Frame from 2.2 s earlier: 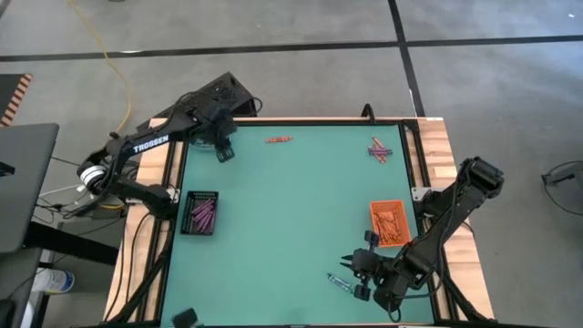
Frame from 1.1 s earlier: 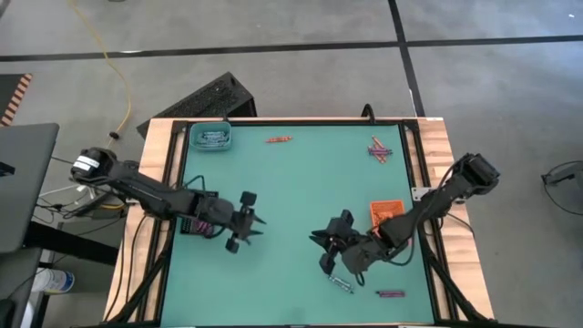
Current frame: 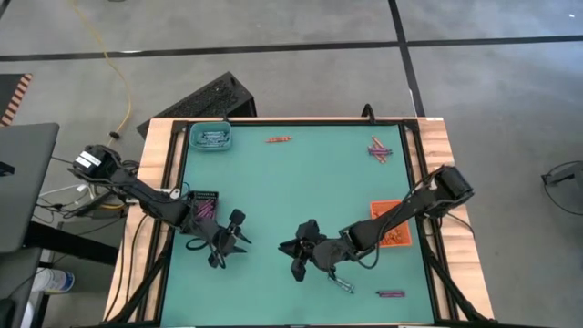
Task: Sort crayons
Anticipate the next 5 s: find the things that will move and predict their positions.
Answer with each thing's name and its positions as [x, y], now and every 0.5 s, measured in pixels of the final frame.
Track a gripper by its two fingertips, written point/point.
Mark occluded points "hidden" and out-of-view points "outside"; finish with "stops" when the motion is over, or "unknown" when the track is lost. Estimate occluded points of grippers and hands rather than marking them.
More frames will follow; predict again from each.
robot's left gripper: [251, 244]/[247, 252] [246, 245]/[242, 251] [240, 246]/[236, 252] [237, 251]/[232, 257] [237, 251]/[232, 257] [239, 248]/[235, 254] [240, 247]/[236, 254] [247, 244]/[243, 251] [250, 240]/[248, 247] stops
robot's right gripper: [278, 248]/[280, 245] [275, 230]/[277, 228] [266, 199]/[268, 197] [266, 194]/[269, 193] [268, 196]/[271, 195] [268, 223]/[270, 220] [295, 262]/[296, 258] [339, 277]/[341, 273] [355, 204]/[357, 201] [371, 160]/[373, 157] [374, 144]/[377, 142]

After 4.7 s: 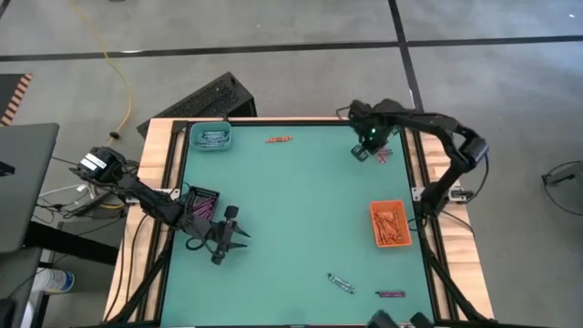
orange crayon: [380, 146] [380, 146] [380, 146] [379, 146] [378, 144] [366, 134] [339, 138] [323, 166] [333, 197] hidden hidden
robot's left gripper: [250, 238]/[248, 246] [251, 231]/[250, 239] [252, 226]/[251, 234] [252, 226]/[251, 235] [252, 227]/[251, 235] [252, 227]/[251, 235] [253, 217]/[254, 225] [258, 210]/[258, 218] [258, 214]/[258, 222] [257, 219]/[257, 227] [257, 222]/[257, 230]
robot's right gripper: [372, 152]/[375, 150] [373, 134]/[376, 133] [374, 137]/[377, 136] [374, 140]/[377, 139] [372, 138]/[372, 138] [365, 130]/[365, 130] [329, 128]/[329, 128] [312, 163]/[312, 163] [326, 189]/[326, 189] [331, 212]/[331, 212] [344, 227]/[344, 227]

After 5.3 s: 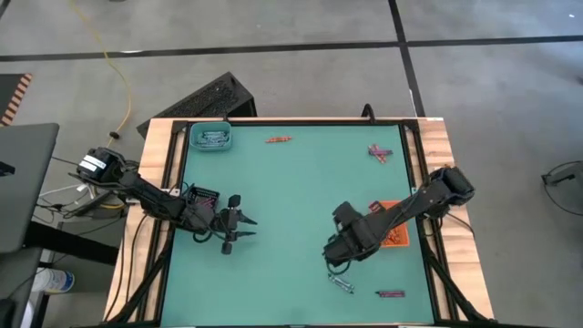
teal crayon: [341, 282] [341, 282] [341, 282] [341, 282] [341, 282] [341, 282] [341, 282] [341, 282] [341, 282] [341, 282] [341, 269]
robot's right gripper: [354, 222]/[354, 222] [384, 209]/[384, 209] [387, 208]/[387, 208] [385, 212]/[389, 211] [368, 222]/[375, 219] [332, 281]/[334, 273] [337, 283]/[340, 276] [341, 282]/[344, 276] [345, 280]/[347, 275] [347, 273]/[348, 271] [347, 269]/[347, 269]

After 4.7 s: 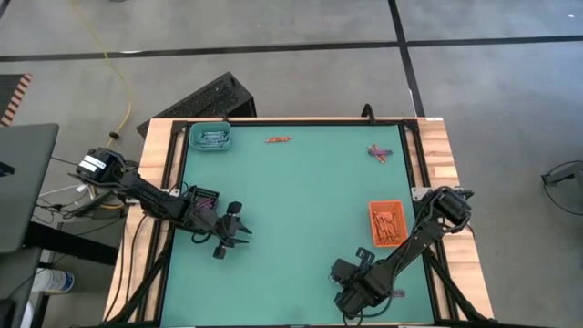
teal crayon: [341, 282] [342, 260] [338, 239] [317, 219] [299, 203] [291, 197] [284, 194] [283, 198] [283, 190] [275, 165] hidden
robot's left gripper: [252, 234]/[249, 242] [252, 234]/[249, 242] [252, 233]/[250, 241] [267, 219]/[265, 228] [286, 193]/[285, 203] [282, 189]/[279, 199] [281, 187]/[279, 198] [279, 197]/[278, 200] [281, 204]/[280, 204] [285, 165]/[285, 165] [250, 115]/[250, 115]
robot's right gripper: [348, 272]/[348, 272] [344, 262]/[344, 262] [346, 239]/[346, 239] [322, 218]/[322, 218] [301, 200]/[301, 200] [292, 196]/[292, 196] [285, 193]/[285, 193] [283, 195]/[283, 195] [286, 199]/[287, 195] [317, 202]/[324, 190] [331, 209]/[337, 199]

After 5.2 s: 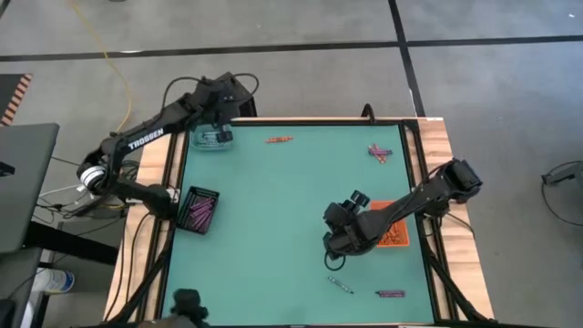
teal crayon: [341, 284] [341, 284] [341, 284] [341, 284] [341, 284] [341, 284] [341, 284] [341, 284] [333, 280] [323, 273] [310, 265]
robot's left gripper: [234, 112]/[234, 112] [224, 124]/[224, 124] [216, 133]/[216, 133] [210, 129]/[212, 135] [239, 144]/[240, 151] [271, 186]/[269, 194] [279, 217]/[274, 225] [278, 236]/[273, 243] [290, 246]/[285, 253] [299, 250]/[294, 258] [292, 240]/[288, 249]
robot's right gripper: [332, 213]/[338, 203] [334, 225]/[340, 216] [335, 228]/[341, 219] [342, 242]/[347, 233] [337, 282]/[339, 270] [336, 286]/[338, 274] [340, 295]/[343, 284] [343, 293]/[345, 287] [344, 289]/[344, 289] [334, 277]/[334, 277] [314, 267]/[314, 267]

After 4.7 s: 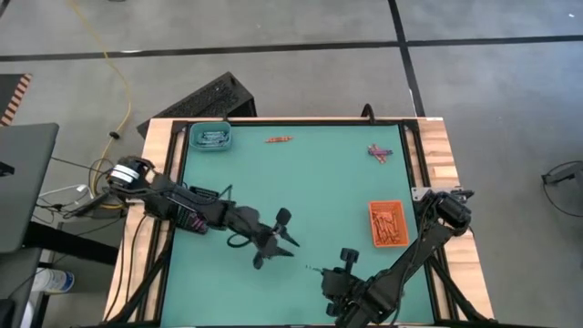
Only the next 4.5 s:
teal crayon: [319, 271] [303, 260] [289, 251] [283, 246] [288, 226] [293, 205] [255, 170] [217, 135] [212, 136] [212, 137]
robot's left gripper: [299, 246]/[295, 254] [286, 242]/[283, 252] [283, 247]/[280, 257] [279, 253]/[279, 255] [281, 253]/[281, 253] [299, 203]/[299, 203] [270, 147]/[270, 147] [229, 124]/[229, 125] [222, 129]/[222, 130] [217, 127]/[218, 133]
robot's right gripper: [324, 271]/[324, 271] [307, 258]/[307, 258] [289, 250]/[289, 250] [285, 249]/[285, 249] [285, 247]/[285, 244] [308, 232]/[313, 223] [322, 232]/[328, 225] [321, 240]/[326, 234] stops

